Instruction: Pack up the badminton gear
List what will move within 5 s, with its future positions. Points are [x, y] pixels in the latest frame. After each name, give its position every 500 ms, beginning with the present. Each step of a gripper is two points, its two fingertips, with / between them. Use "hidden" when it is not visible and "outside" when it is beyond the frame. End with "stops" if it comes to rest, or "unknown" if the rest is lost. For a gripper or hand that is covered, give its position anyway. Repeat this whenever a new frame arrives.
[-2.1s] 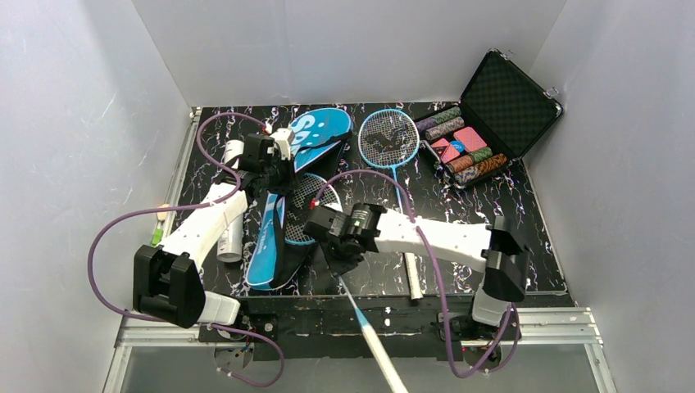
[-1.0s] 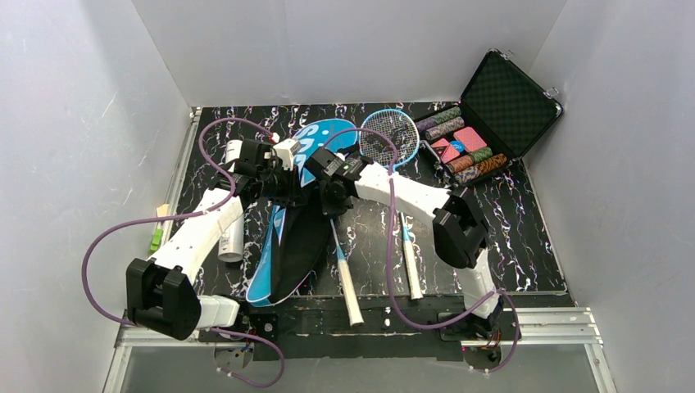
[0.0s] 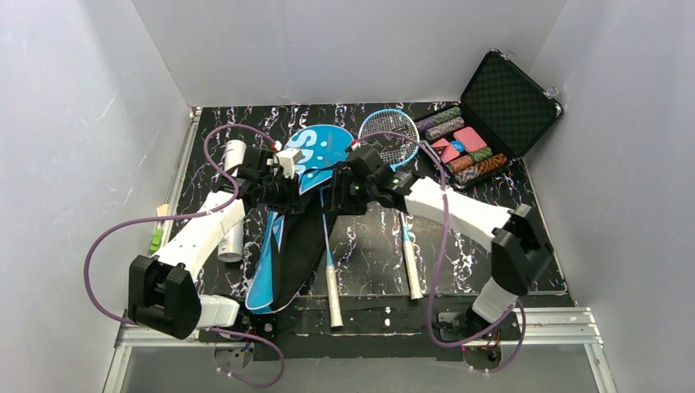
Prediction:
badminton racket: [399, 201] [399, 201] [399, 201] [399, 201] [396, 206] [395, 221] [386, 289] [356, 289] [331, 252] [325, 234] [323, 227]
right gripper: [325, 212]/[338, 214] [355, 239]/[370, 240] [392, 197]/[406, 202] [394, 202]/[404, 203] [394, 211]/[399, 211] [393, 229]/[398, 229] [388, 299]/[393, 297] [356, 293]/[362, 291] [330, 252]/[335, 251] [322, 234]/[328, 234] [320, 227]/[325, 227]

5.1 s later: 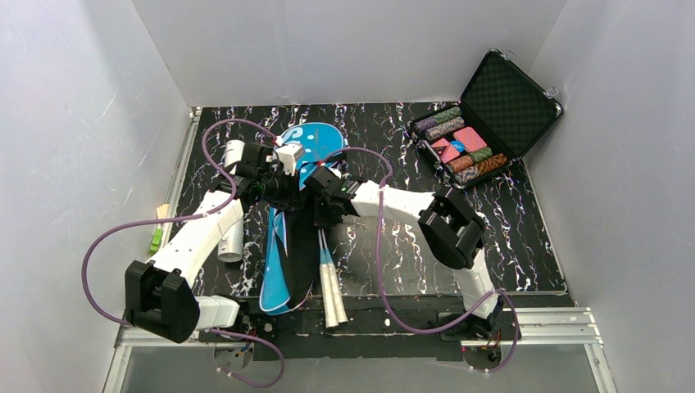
blue racket bag: [302, 215] [301, 217] [301, 217] [301, 217] [302, 223] [307, 228] [311, 229] stops
left gripper: [290, 210]/[294, 207] [291, 212]/[295, 209] [292, 213]/[296, 210] [292, 213]/[297, 211] [301, 218]/[309, 214] [307, 224]/[317, 219] [314, 229]/[326, 224] [318, 226]/[328, 221] [319, 213]/[328, 209] [323, 203]/[330, 200] [326, 192]/[331, 188]
right gripper: [319, 226]/[325, 226] [317, 223]/[329, 225] [330, 212]/[343, 214] [328, 198]/[338, 203] [335, 200]/[342, 204] [341, 201]/[346, 204] stops

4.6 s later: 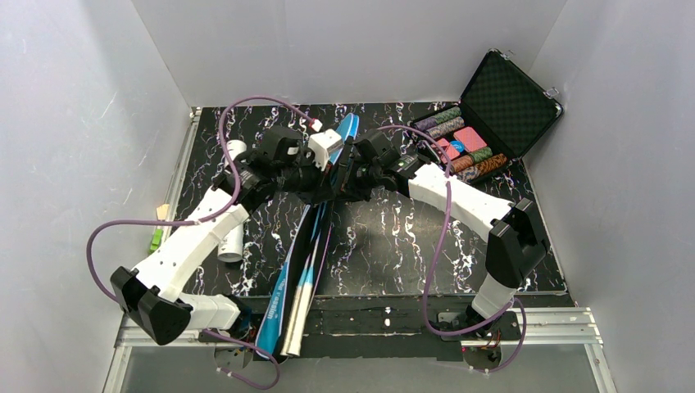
left gripper: [324, 201]/[330, 198] [327, 188]/[331, 185] [304, 188]/[308, 185] [296, 199]/[302, 195] [295, 203]/[305, 199] [297, 210]/[309, 207] [301, 221]/[315, 217] [305, 232]/[320, 228] [309, 239]/[325, 234] stops

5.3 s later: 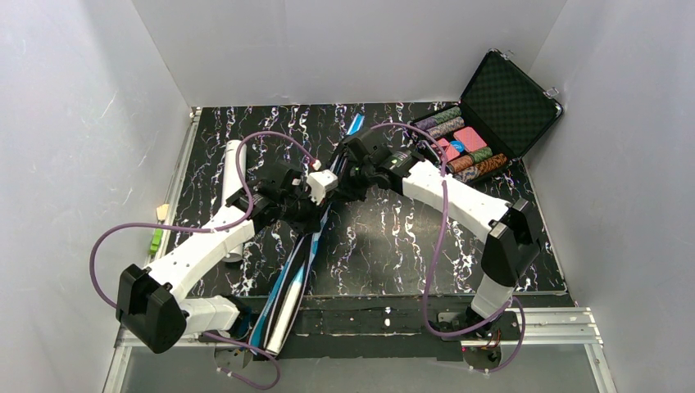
blue racket bag: [311, 231] [313, 230] [316, 232] [319, 236] stops
left gripper: [309, 232]/[316, 230] [309, 232]/[315, 229] [311, 233]/[316, 231] [314, 238]/[320, 236] [315, 239]/[320, 237] [315, 240]/[320, 238] [315, 240]/[321, 238] [316, 241]/[321, 239] [315, 241]/[320, 238] [314, 239]/[322, 236] [317, 233]/[333, 226]
right gripper: [336, 194]/[340, 198] [359, 193]/[371, 204] [371, 180]/[385, 196] [365, 163]/[377, 175] [363, 160]/[372, 170] [363, 163]/[368, 170] [364, 168]/[367, 171] [361, 177]/[364, 180] [344, 195]/[347, 198] [328, 218]/[331, 221] [332, 222]/[335, 225]

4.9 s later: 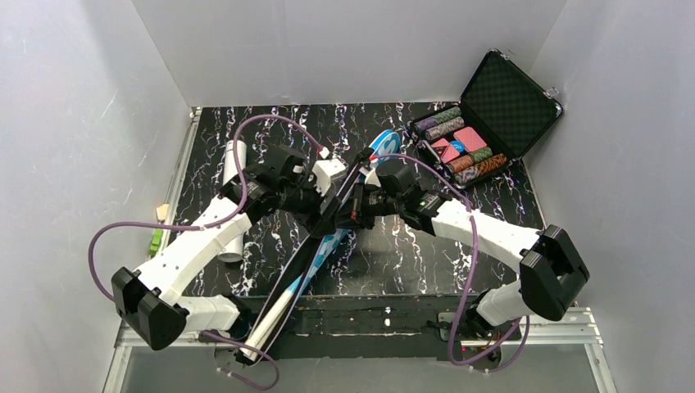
blue racket bag: [320, 241] [322, 242] [323, 242] [325, 235] [329, 213] [332, 208] [334, 216] [337, 222] [331, 228] [324, 234] [323, 233]
badminton racket: [320, 242] [322, 244] [323, 244] [324, 237] [327, 216] [330, 209] [334, 216] [336, 222] [331, 229] [324, 238] [323, 237]
badminton racket: [323, 243] [325, 245] [325, 245] [326, 238] [330, 217] [332, 210] [336, 216] [339, 222] [334, 229] [327, 238] [327, 237]
left gripper: [316, 237]/[332, 230] [322, 202]/[339, 197] [333, 210]/[347, 203] [341, 198]/[347, 194] [344, 174]/[349, 171] [328, 160]/[333, 158] [316, 164]/[322, 161] [279, 180]/[296, 173] [271, 232]/[287, 225] [307, 226]/[321, 221] [314, 226]/[320, 222]
right gripper: [332, 221]/[336, 225] [330, 224]/[333, 227] [330, 224]/[333, 227] [333, 216]/[336, 219] [328, 212]/[331, 215] [325, 216]/[328, 220] [333, 226]/[336, 230] [338, 233]/[342, 236] [331, 243]/[335, 246] [325, 253]/[328, 256] [328, 249]/[333, 252]

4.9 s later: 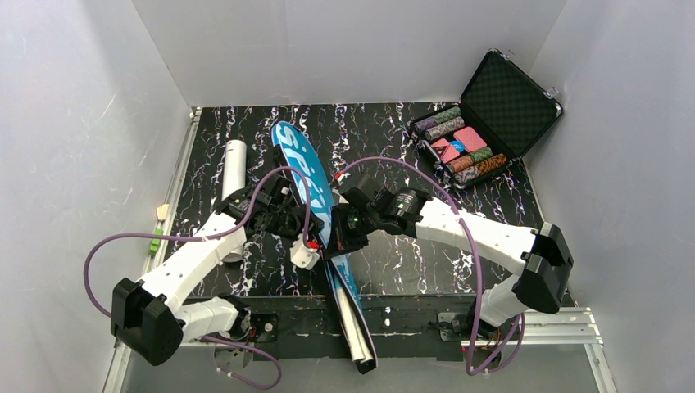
blue racket bag: [324, 235] [321, 225] [312, 202] [309, 187] [318, 187] [321, 188] [320, 189] [315, 192] [321, 191] [325, 195] [330, 207]
badminton racket: [324, 239] [323, 228] [313, 201] [309, 183] [318, 183] [321, 185] [320, 186] [313, 189] hidden hidden hidden
badminton racket: [327, 239] [325, 227] [314, 200] [309, 182] [318, 182] [321, 184] [320, 185] [313, 188] hidden hidden hidden
white shuttlecock tube: [231, 201] [231, 201] [224, 204] [215, 209] [208, 213] stops
left gripper: [315, 228]/[321, 224] [310, 220]/[315, 215] [303, 203]/[307, 198] [299, 193]/[302, 187] [298, 194]/[301, 188] [298, 195]/[301, 190] [298, 195]/[301, 190] [298, 196]/[301, 191] [300, 196]/[303, 191] [305, 200]/[308, 194] [307, 206]/[310, 200]
right gripper: [325, 253]/[328, 256] [344, 233]/[355, 236] [377, 218]/[392, 224] [412, 208]/[424, 216] [438, 197]/[447, 205] [452, 186]/[458, 193] [448, 184]/[451, 188] [434, 185]/[438, 189] [461, 185]/[464, 189] [390, 160]/[405, 176] [352, 167]/[367, 177]

